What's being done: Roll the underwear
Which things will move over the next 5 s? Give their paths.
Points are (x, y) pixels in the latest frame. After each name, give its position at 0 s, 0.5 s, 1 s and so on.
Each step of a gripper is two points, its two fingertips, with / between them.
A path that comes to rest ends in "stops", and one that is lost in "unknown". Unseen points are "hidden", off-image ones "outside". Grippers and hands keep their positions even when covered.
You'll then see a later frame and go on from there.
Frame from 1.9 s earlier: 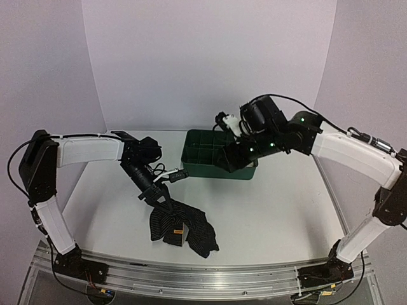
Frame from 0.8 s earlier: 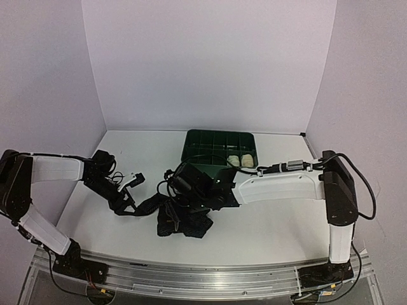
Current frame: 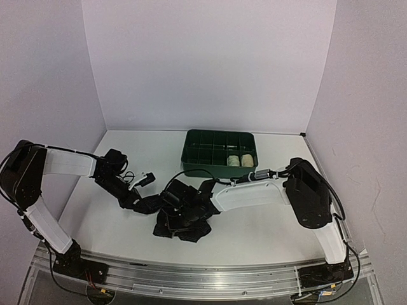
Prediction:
black striped underwear: (177, 219) (175, 204) (171, 165) (163, 157) (161, 191) (161, 208) (159, 207) (156, 205) (150, 166) (152, 172) (157, 208)
robot's left gripper: (146, 208)/(146, 208) (145, 189)/(145, 189) (134, 145)/(134, 144) (126, 140)/(126, 139) (124, 177)/(124, 177) (125, 191)/(125, 191) (125, 192)/(125, 191) (125, 191)/(125, 191) (113, 127)/(113, 126) (111, 165)/(111, 165) (94, 212)/(99, 214)
robot's right gripper: (168, 228)/(178, 228) (172, 225)/(172, 225) (180, 166)/(180, 166) (178, 160)/(179, 160) (179, 187)/(179, 186) (176, 223)/(187, 211) (153, 238)/(168, 222) (163, 227)/(163, 226) (172, 139)/(172, 139) (177, 183)/(177, 182) (188, 249)/(187, 242)

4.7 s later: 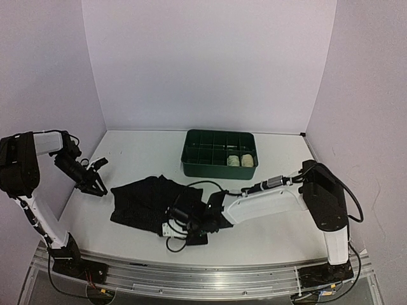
black striped underwear: (156, 205) (157, 210) (158, 214) (166, 212) (184, 212) (193, 212) (198, 213) (207, 214) (210, 215) stops
robot's left gripper: (103, 194)/(106, 192) (99, 200)/(102, 203) (124, 172)/(127, 176) (128, 179)/(131, 183) (130, 175)/(133, 178) (131, 182)/(134, 184) (146, 200)/(146, 211) (166, 232)/(159, 243) (164, 240)/(160, 248) (165, 239)/(165, 239) (156, 229)/(156, 230)
robot's right gripper: (187, 232)/(187, 232) (203, 254)/(202, 239) (178, 219)/(179, 217) (192, 231)/(192, 230) (230, 204)/(231, 203) (163, 230)/(163, 230) (195, 246)/(195, 246) (205, 244)/(212, 236) (203, 257)/(212, 247) (211, 261)/(218, 253) (217, 259)/(218, 258)

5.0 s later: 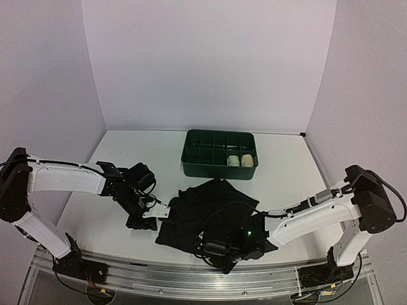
black striped underwear: (210, 219) (210, 220) (207, 225) (199, 238) (188, 240) (184, 234) (188, 231) (189, 231) (189, 229) (191, 229) (193, 226)
robot's left gripper: (156, 229)/(156, 229) (160, 233)/(156, 245) (166, 240)/(161, 250) (154, 239)/(154, 240) (129, 245)/(128, 246) (166, 207)/(166, 207) (172, 203)/(172, 203) (173, 203)/(173, 204) (172, 182)/(176, 193) (180, 204)/(183, 214) (177, 194)/(182, 202)
robot's right gripper: (217, 259)/(218, 259) (218, 260)/(219, 260) (218, 260)/(219, 259) (218, 264)/(218, 263) (204, 287)/(204, 286) (220, 236)/(221, 236) (229, 234)/(229, 234) (228, 233)/(232, 232) (234, 214)/(243, 211) (213, 220)/(213, 220) (228, 226)/(229, 226)

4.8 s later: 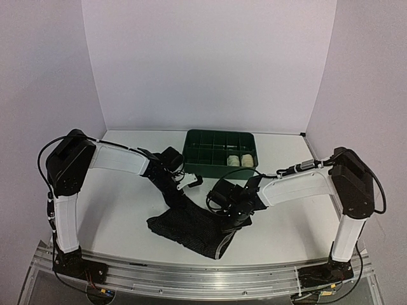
black striped underwear: (193, 227) (193, 224) (192, 223) (191, 224) (191, 224) (191, 224) (186, 228) (173, 239) (171, 234) (169, 235) (167, 239)
robot's left gripper: (180, 199)/(185, 207) (174, 185)/(178, 194) (154, 219)/(156, 224) (154, 215)/(156, 224) (156, 211)/(152, 226) (156, 227)/(148, 240) (155, 225)/(155, 226) (135, 238)/(134, 238) (136, 230)/(136, 231) (134, 228)/(133, 229) (130, 234)/(130, 235)
robot's right gripper: (226, 228)/(226, 228) (215, 216)/(215, 216) (210, 246)/(210, 246) (211, 246)/(211, 246) (199, 245)/(207, 231) (209, 257)/(212, 245) (213, 251)/(213, 251) (203, 260)/(204, 259) (204, 244)/(205, 244) (200, 258)/(200, 258) (192, 266)/(199, 259)

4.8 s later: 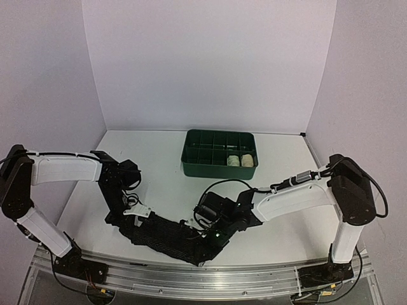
black striped underwear: (166, 238) (167, 239) (170, 240) (171, 239) (170, 236) (171, 234) (172, 234) (172, 234) (172, 233) stops
robot's left gripper: (132, 233)/(132, 234) (132, 234)/(131, 234) (137, 228)/(137, 229) (150, 217)/(150, 218) (148, 213)/(148, 213) (148, 215)/(148, 215) (148, 217)/(148, 218) (148, 218)/(148, 218) (148, 218)/(148, 218) (148, 218)/(148, 218) (144, 220)/(144, 220)
robot's right gripper: (195, 262)/(197, 260) (188, 250)/(194, 243) (193, 241)/(194, 241) (190, 245)/(190, 244) (187, 248)/(187, 248) (190, 241)/(194, 239) (174, 251)/(184, 231) (185, 267)/(188, 245) (182, 261)/(186, 246) (182, 253)/(182, 252) (196, 239)/(197, 239)

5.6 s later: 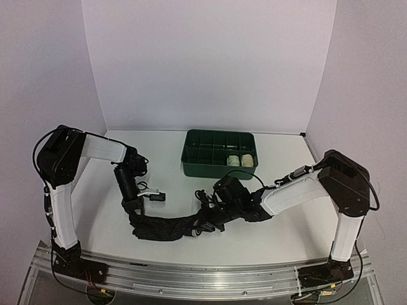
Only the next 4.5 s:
black striped underwear: (167, 227) (170, 226) (172, 226) (175, 222) (179, 216) (180, 203) (176, 202) (172, 201) (166, 201) (162, 201)
robot's left gripper: (142, 220)/(141, 222) (143, 186)/(145, 196) (145, 219)/(148, 228) (146, 213)/(147, 225) (149, 208)/(149, 221) (154, 182)/(155, 197) (151, 175)/(152, 194) (146, 179)/(147, 198) (143, 173)/(144, 192) (147, 172)/(149, 187)
robot's right gripper: (189, 227)/(189, 227) (197, 234)/(198, 234) (189, 232)/(190, 233) (202, 224)/(203, 225) (200, 221)/(205, 224) (212, 220)/(226, 224) (192, 191)/(212, 193) (191, 202)/(207, 199) (186, 201)/(199, 195) (187, 208)/(192, 206)

